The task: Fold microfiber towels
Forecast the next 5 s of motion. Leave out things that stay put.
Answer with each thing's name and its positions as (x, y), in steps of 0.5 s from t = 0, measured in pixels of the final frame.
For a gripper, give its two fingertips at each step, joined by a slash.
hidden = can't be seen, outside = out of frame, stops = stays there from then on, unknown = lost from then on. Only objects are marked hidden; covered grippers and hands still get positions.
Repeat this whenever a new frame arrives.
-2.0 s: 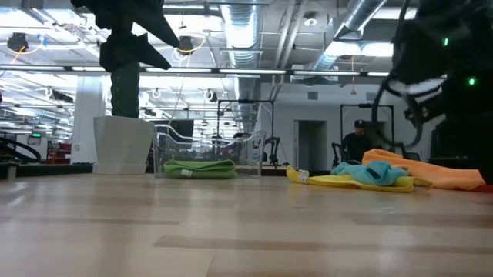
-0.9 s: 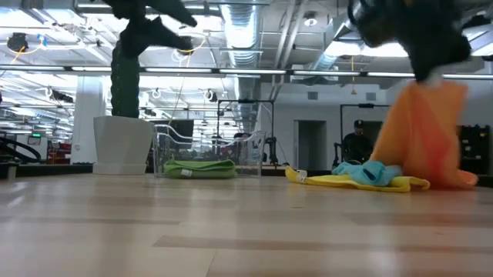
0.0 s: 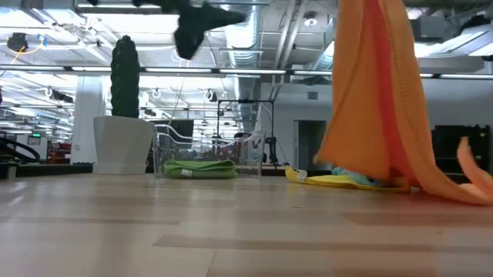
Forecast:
orange microfiber towel: (385, 104) (371, 105) (360, 108) (353, 108) (343, 95) (313, 81) (280, 69) (262, 50) (239, 32) (213, 92) (227, 88)
blue microfiber towel: (369, 174) (369, 174) (369, 174) (369, 174) (369, 174) (367, 170) (358, 161) (356, 160) (371, 173) stops
robot's left gripper: (246, 17)/outside (280, 76)/(286, 52) (301, 80)/(309, 59) (300, 100)/(306, 85) (264, 92)/(264, 92) outside outside outside outside outside outside

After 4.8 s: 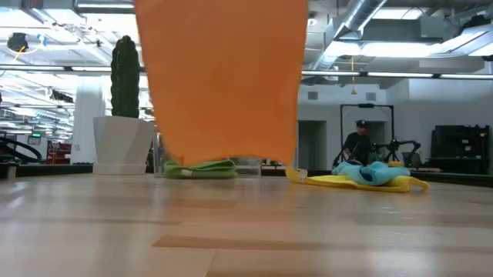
orange microfiber towel: (223, 77) (233, 105) (233, 91) (226, 90) (227, 108) (243, 119) (242, 142) (241, 162) (242, 176) (245, 186) (246, 192)
robot's left gripper: outside outside (165, 13)/(165, 13) outside outside outside (100, 78)/(100, 78) (135, 107)/(135, 107) (149, 110)/(148, 109) (134, 113)/(119, 105) (63, 99)/outside
robot's right gripper: outside outside outside outside outside outside (384, 69)/(384, 70) (371, 122)/(371, 123) (358, 126)/(356, 127) (354, 111)/(351, 115) (397, 61)/(369, 87)

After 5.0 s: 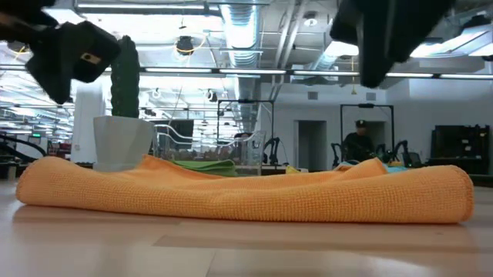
orange microfiber towel: (246, 192) (246, 193) (245, 193) (245, 194) (245, 194) (243, 196) (242, 196) (242, 196) (242, 196) (240, 197) (258, 135)
robot's left gripper: (63, 99)/outside (82, 119)/(12, 112) (62, 194)/outside (56, 202)/outside (61, 200)/outside (56, 204)/outside (43, 223)/(10, 235) (46, 223)/(16, 233) (48, 222)/(19, 232) (47, 223)/(23, 231) (32, 118)/(32, 118)
robot's right gripper: (397, 61)/(369, 87) (486, 59)/(424, 89) (491, 173)/(437, 168) (458, 69)/(412, 98) (410, 211)/(407, 209) (413, 223)/(409, 221) (430, 101)/(421, 105) (456, 192)/(417, 183) (468, 215)/(419, 199) (474, 242)/(443, 229) (444, 57)/(443, 57)

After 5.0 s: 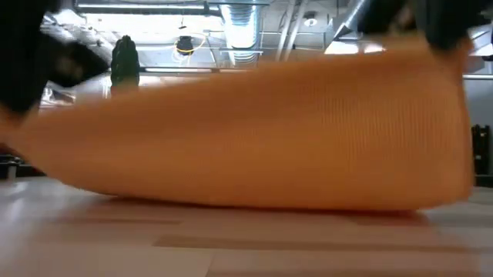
orange microfiber towel: (258, 135) (243, 88) (230, 132) (207, 143) (225, 159) (244, 171) (259, 181) (271, 183) (274, 184) (277, 179) (277, 179)
robot's left gripper: (32, 118)/(32, 118) (165, 39)/(165, 39) (144, 97)/(144, 97) (49, 118)/(49, 118) (13, 137)/outside (136, 49)/(128, 33) (145, 181)/(145, 181) (189, 194)/(189, 194) (228, 115)/(228, 115) (237, 88)/(237, 88) (207, 161)/(207, 161)
robot's right gripper: (444, 57)/(443, 57) (340, 36)/(340, 36) (319, 78)/(319, 78) (352, 99)/(351, 99) (387, 98)/(385, 99) (449, 150)/(444, 151) (441, 132)/(435, 134) (415, 162)/(411, 163) (381, 166)/(378, 167) (356, 148)/(353, 149) (329, 144)/(327, 145)

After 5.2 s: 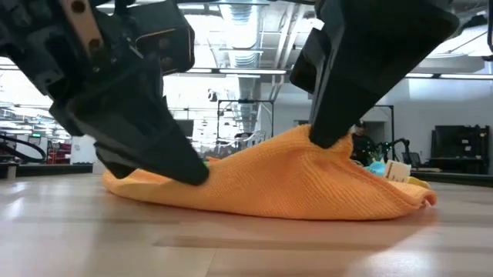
orange microfiber towel: (277, 181) (278, 179) (280, 178) (285, 170) (289, 159) (285, 156) (296, 155) (311, 148) (294, 144) (270, 153) (266, 160)
robot's left gripper: (200, 178)/(200, 178) (231, 86)/(231, 86) (221, 167)/(221, 167) (214, 180)/(214, 180) (217, 182)/(217, 182) (205, 128)/(205, 128) (158, 189)/(158, 189) (212, 203)/(212, 203) (214, 184)/(214, 184) (186, 140)/(186, 140) (157, 171)/(157, 171)
robot's right gripper: (323, 142)/(321, 144) (351, 139)/(347, 141) (350, 139)/(347, 140) (375, 138)/(370, 140) (310, 49)/(306, 54) (246, 76)/(244, 79) (250, 78)/(248, 81) (237, 63)/(236, 66) (199, 85)/(199, 86) (187, 80)/(186, 81) (190, 86)/(190, 87)

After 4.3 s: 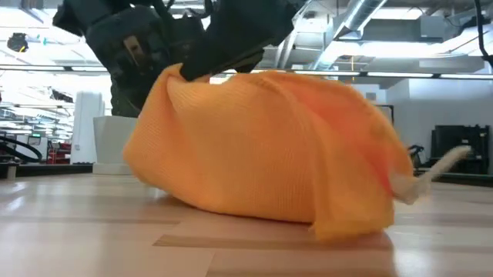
orange microfiber towel: (271, 151) (267, 157) (263, 163) (256, 169) (235, 172) (213, 175) (215, 176) (220, 183) (223, 183) stops
robot's left gripper: (196, 143)/(196, 143) (172, 164)/(172, 164) (163, 199)/(163, 199) (151, 180)/(151, 180) (131, 137)/(131, 137) (124, 117)/(124, 117) (129, 117)/(129, 117) (141, 119)/(141, 119) (149, 113)/(149, 113) (187, 110)/(187, 110) (193, 166)/(184, 161)
robot's right gripper: (188, 79)/(188, 80) (189, 83)/(189, 84) (180, 88)/(180, 88) (174, 139)/(174, 139) (160, 137)/(160, 137) (158, 133)/(158, 133) (164, 137)/(165, 137) (174, 142)/(178, 144) (205, 129)/(210, 137) (264, 188)/(266, 193) (264, 194)/(266, 197)

